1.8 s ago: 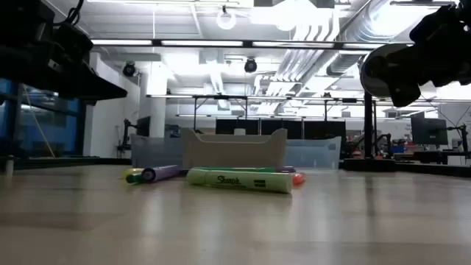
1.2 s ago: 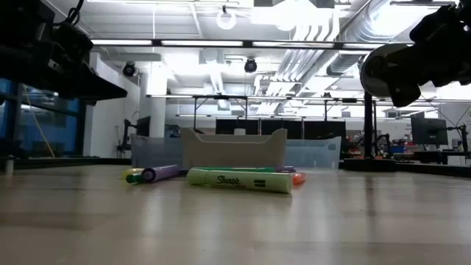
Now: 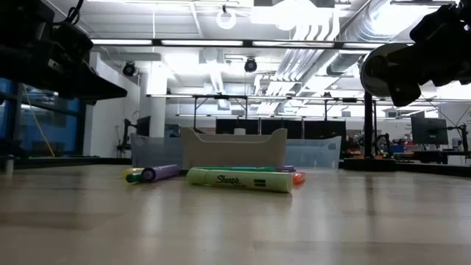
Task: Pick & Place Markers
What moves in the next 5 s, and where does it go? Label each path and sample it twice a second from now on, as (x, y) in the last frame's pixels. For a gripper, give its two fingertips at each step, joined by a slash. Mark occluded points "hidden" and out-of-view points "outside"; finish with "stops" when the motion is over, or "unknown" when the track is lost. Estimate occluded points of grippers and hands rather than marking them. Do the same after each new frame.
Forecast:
robot's right gripper: (387, 63)/(374, 76) (387, 63)/(374, 75) (387, 63)/(374, 76) (386, 61)/(374, 74) (385, 53)/(373, 67) (357, 45)/(351, 57) (306, 70)/(304, 75) (267, 77)/(267, 87) (263, 128)/(267, 135) (238, 114)/(247, 126) (246, 157)/(254, 161)

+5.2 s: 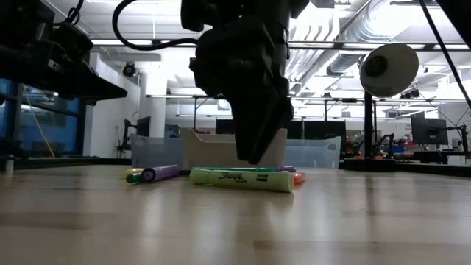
pale yellow Sharpie highlighter: (242, 180) (243, 180) (245, 180) (247, 180) (247, 179) (249, 179) (253, 176) (270, 166) (303, 152) (316, 118) (308, 106)
robot's right gripper: (247, 159)/(256, 163) (242, 159)/(253, 163) (241, 170)/(253, 172) (240, 176)/(252, 178) (257, 203)/(266, 202) (261, 203)/(265, 202) (263, 197)/(267, 196) (270, 170)/(273, 171) (315, 163)/(316, 162) (324, 114)/(325, 113) (311, 110)/(314, 111)

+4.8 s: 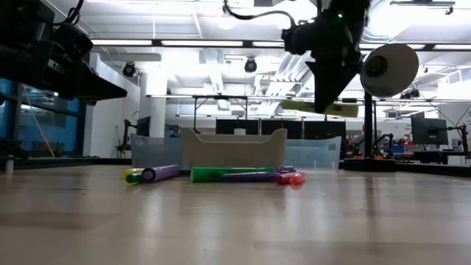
pale yellow Sharpie highlighter: (319, 108) (291, 104) (289, 113) (289, 123) (291, 134) (298, 141) (300, 144) (301, 155) (303, 165) stops
robot's right gripper: (321, 113)/(324, 113) (289, 107)/(292, 108) (285, 109)/(286, 108) (289, 128)/(290, 127) (294, 140)/(293, 138) (301, 146)/(300, 144) (306, 151)/(305, 149) (305, 152)/(302, 148) (306, 151)/(303, 147) (294, 131)/(292, 130) (274, 104)/(271, 107)

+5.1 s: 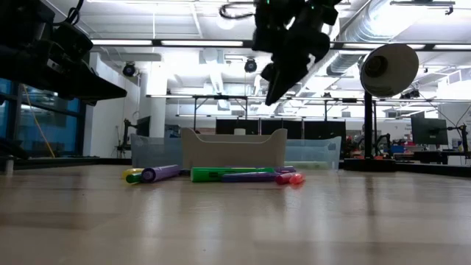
green highlighter: (234, 174) (234, 174) (234, 174) (234, 174) (234, 174) (236, 172) (239, 168) (240, 169) (245, 160) (258, 128) (287, 96)
purple pen: (252, 177) (252, 177) (252, 177) (252, 177) (252, 177) (254, 178) (251, 179) (241, 180) (243, 180) stops
robot's right gripper: (272, 100)/(268, 103) (248, 86)/(243, 89) (221, 122)/(215, 123) (221, 158)/(215, 157) (221, 163)/(215, 162) (222, 173)/(216, 171) (224, 183)/(220, 181) (225, 183)/(221, 181) (233, 178)/(229, 177) (243, 135)/(240, 135) (273, 106)/(271, 106)

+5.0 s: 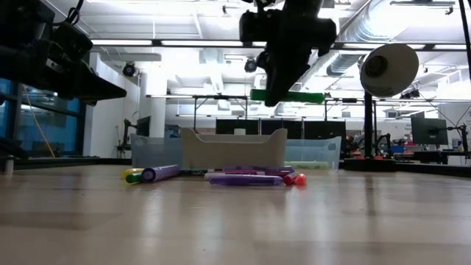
green highlighter: (287, 96) (305, 99) (318, 104) (327, 120) (314, 121) (303, 118) (297, 126) (298, 136) (300, 141) (301, 148) (300, 164)
robot's right gripper: (273, 106)/(271, 106) (294, 111)/(291, 111) (311, 117)/(308, 117) (320, 135)/(318, 134) (299, 128)/(297, 126) (288, 122)/(288, 120) (280, 131)/(280, 130) (287, 145)/(287, 145) (290, 148)/(289, 148) stops

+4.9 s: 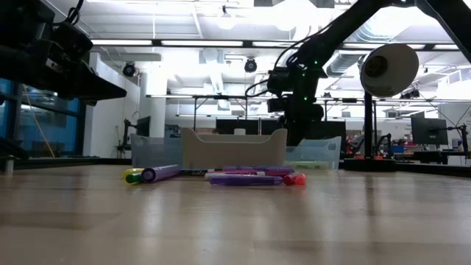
orange pen: (300, 179) (300, 179) (300, 179) (300, 179) (300, 179) (300, 179) (300, 179) (300, 179) (300, 179) (303, 179) (312, 177)
robot's right gripper: (290, 151)/(288, 151) (293, 153)/(291, 152) (297, 151)/(294, 149) (289, 123)/(286, 123) (294, 104)/(290, 107) (309, 142)/(304, 143) (298, 158)/(295, 156) (294, 158)/(291, 157) (287, 168)/(284, 167) (288, 170)/(285, 169) (287, 179)/(284, 178)

